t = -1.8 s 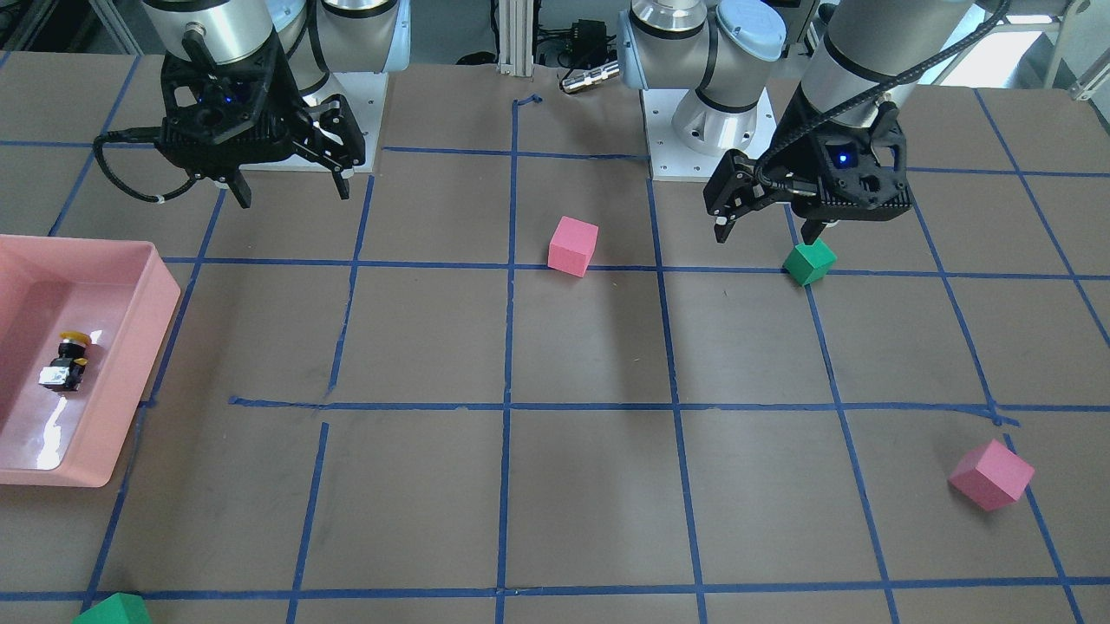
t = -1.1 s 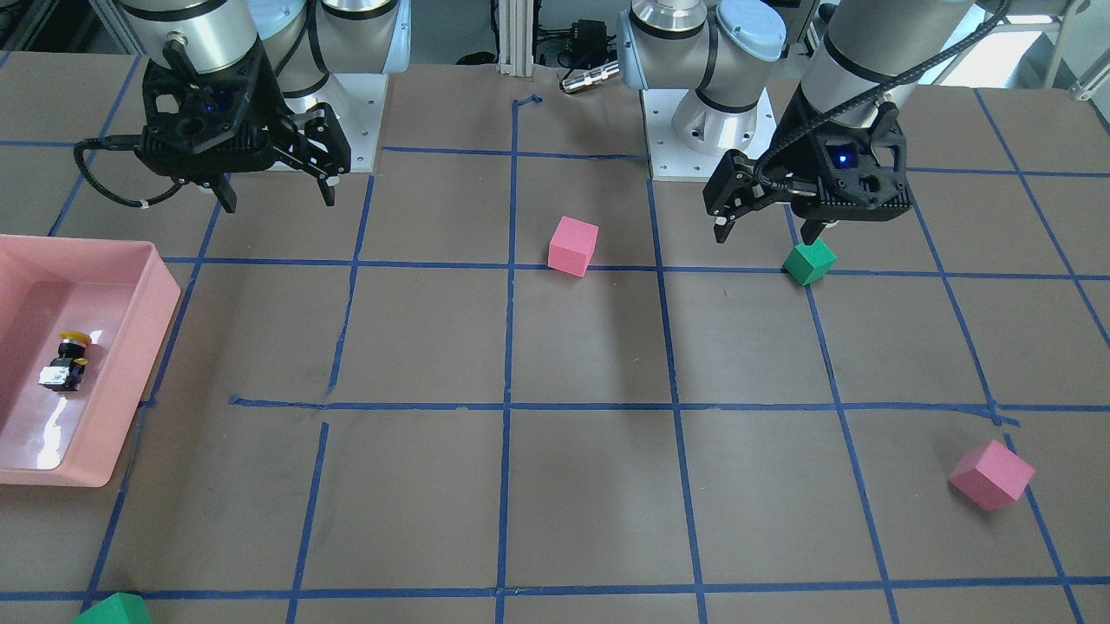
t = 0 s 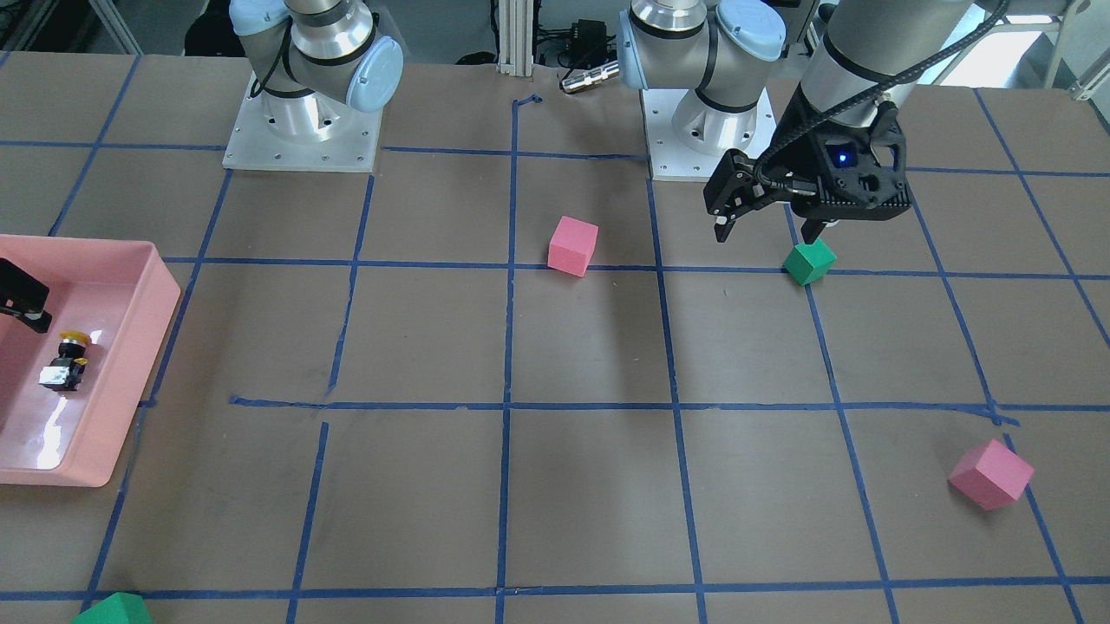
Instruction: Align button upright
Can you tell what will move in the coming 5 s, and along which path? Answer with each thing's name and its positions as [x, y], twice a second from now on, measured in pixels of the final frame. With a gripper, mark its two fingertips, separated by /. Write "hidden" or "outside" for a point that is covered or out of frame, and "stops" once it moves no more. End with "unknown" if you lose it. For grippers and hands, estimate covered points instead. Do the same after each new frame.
robot's right gripper: [47, 322]/outside [60, 363]/outside [75, 362]/[4, 360] [80, 361]/[11, 359] [81, 368]/[13, 366] [87, 376]/[20, 374] [90, 379]/[23, 377] [92, 377]/[33, 376] [78, 371]/[67, 371] [63, 369]/[63, 369] [64, 368]/[64, 368]

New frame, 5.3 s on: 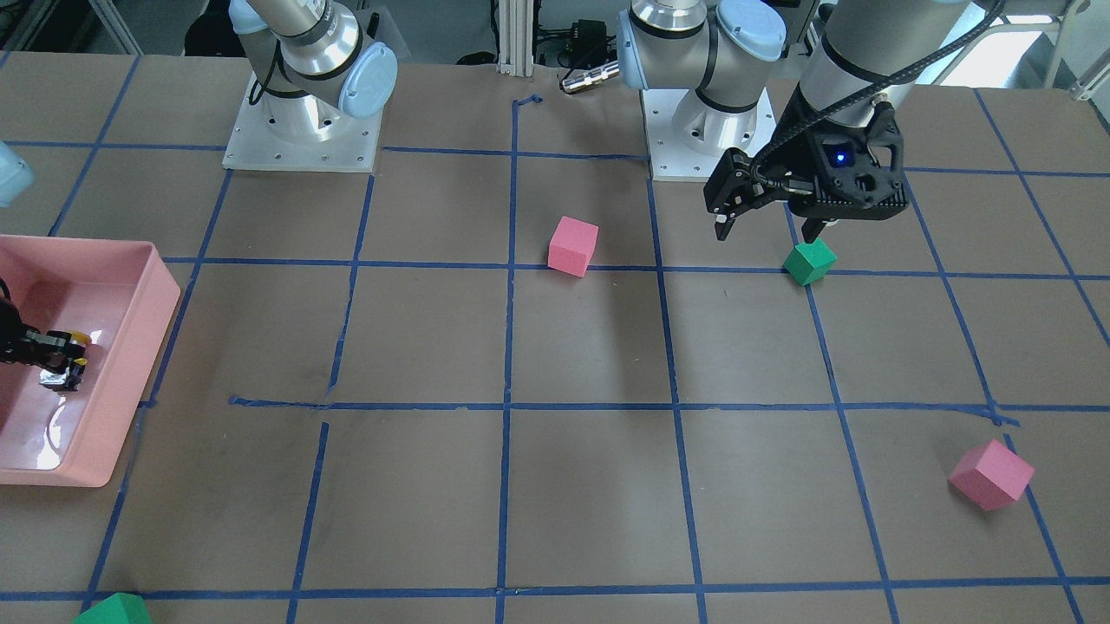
robot's right gripper: [64, 368]/[64, 368] [70, 369]/[63, 369] [61, 383]/[34, 381] [69, 385]/[25, 383] [77, 384]/[10, 381] [84, 383]/[16, 380] [91, 384]/[25, 381] [103, 379]/[39, 376] [114, 373]/[52, 370] [107, 373]/[73, 371] [101, 373]/[72, 372]

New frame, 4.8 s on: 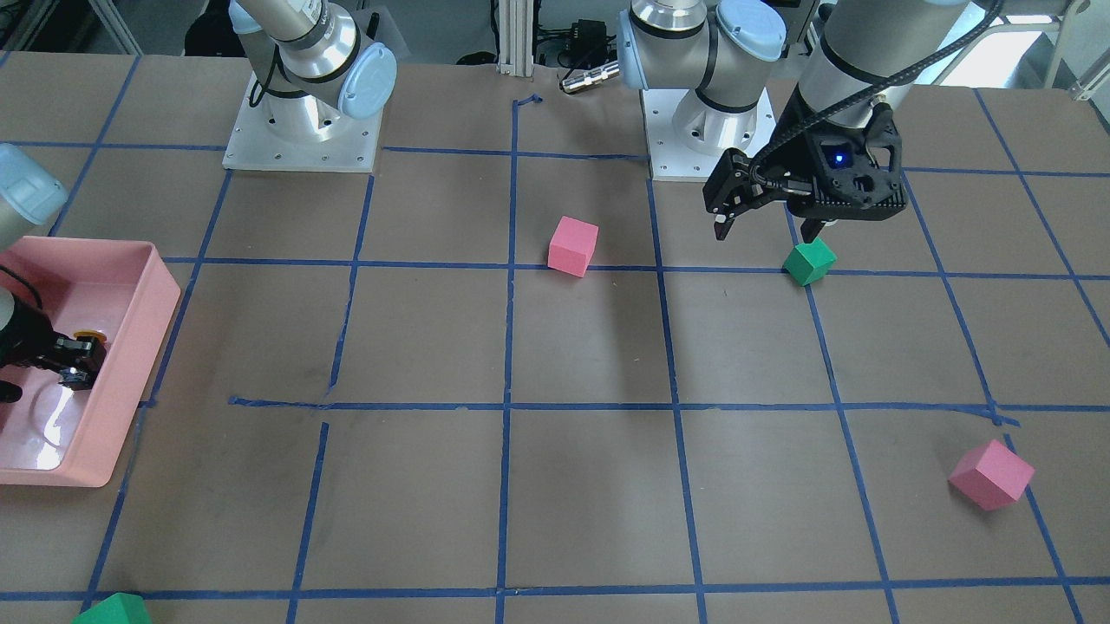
black push button with yellow cap: [81, 359] [64, 360] [32, 342] hidden hidden hidden hidden hidden hidden [515, 397] [515, 397]
robot's right gripper: [103, 372]/[74, 371] [91, 374]/[61, 373] [31, 356]/outside [114, 340]/[76, 340] [369, 360]/[335, 359] [510, 384]/[480, 384] [534, 405]/[506, 405] [533, 399]/[506, 399] [545, 395]/[496, 395] [539, 372]/[470, 379] [409, 284]/[326, 289]

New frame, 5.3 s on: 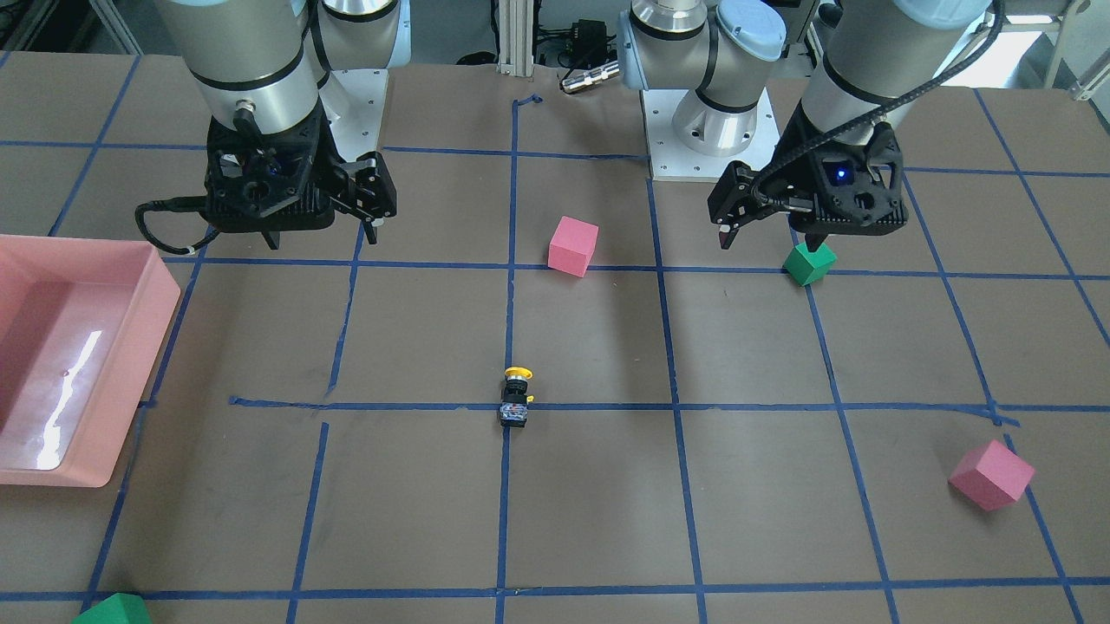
black push button with yellow cap: [515, 397] [515, 397] [515, 397] [515, 397] [515, 397] [515, 397] [515, 397] [515, 397] [513, 392] [509, 383] [496, 373]
robot's left gripper: [805, 246]/[726, 245] [736, 309]/[662, 305] [649, 361]/[583, 355] [590, 380]/[528, 372] [563, 379]/[503, 372] [554, 380]/[499, 374] [551, 386]/[497, 380] [544, 392]/[496, 386] [520, 389]/[499, 387] [510, 378]/[489, 381] [484, 357]/[468, 368]
robot's right gripper: [370, 236]/[282, 241] [364, 224]/[274, 230] [362, 226]/[273, 233] [345, 232]/[255, 236] [324, 234]/[233, 236] [313, 243]/[219, 245] stops

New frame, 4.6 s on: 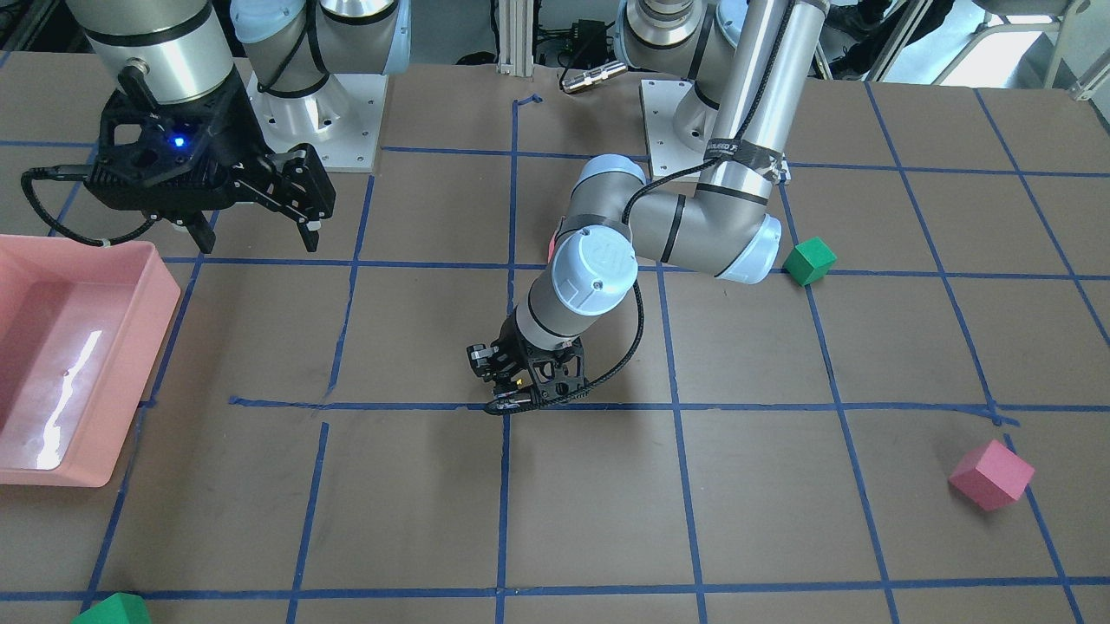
robot's left gripper: [506, 373]/[486, 378] [484, 357]/[468, 369] [505, 359]/[494, 377] [501, 356]/[493, 374] [493, 352]/[486, 371] [487, 352]/[481, 373] [497, 353]/[487, 384] [514, 351]/[500, 404] [560, 377]/[542, 434] [686, 386]/[638, 419] [799, 302]/[726, 321]

